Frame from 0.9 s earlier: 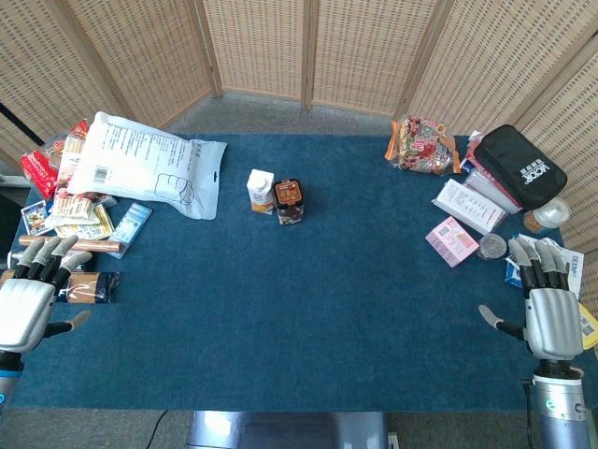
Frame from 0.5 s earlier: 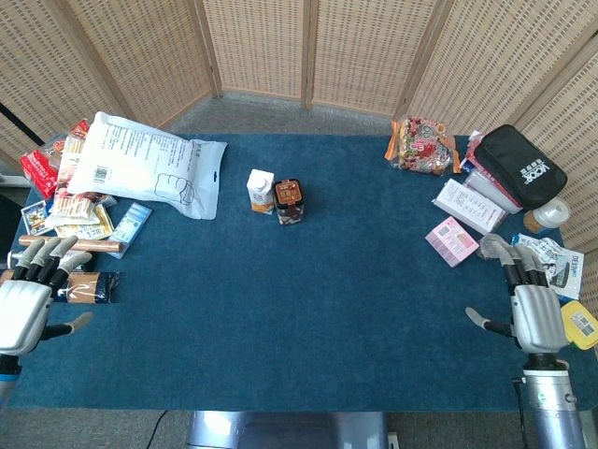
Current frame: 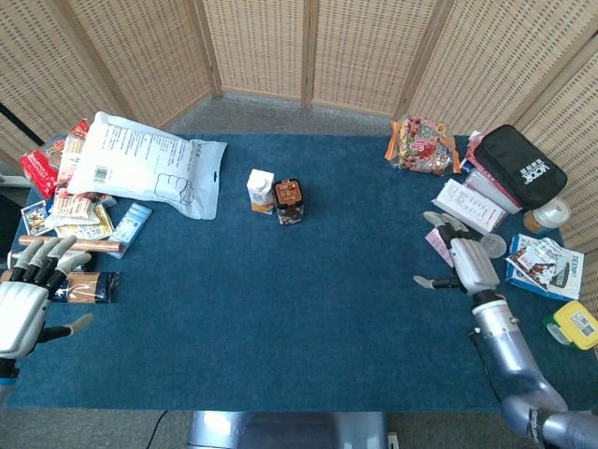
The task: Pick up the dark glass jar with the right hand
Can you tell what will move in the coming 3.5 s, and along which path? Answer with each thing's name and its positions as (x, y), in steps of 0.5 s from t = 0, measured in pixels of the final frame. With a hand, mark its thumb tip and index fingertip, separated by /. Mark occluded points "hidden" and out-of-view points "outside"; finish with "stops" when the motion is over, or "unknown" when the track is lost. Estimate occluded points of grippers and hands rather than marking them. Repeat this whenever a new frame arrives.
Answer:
dark glass jar: (289, 201) (289, 201) (289, 201) (289, 201) (289, 201) (291, 200) (304, 195) (311, 192)
right robot hand: (415, 278)/(425, 214) (360, 252)/(367, 191) (321, 236)/(326, 178) (297, 228)/(304, 172) (285, 222)/(296, 169) (280, 221)/(292, 171) (292, 210)/(305, 169) (300, 204)/(313, 168)

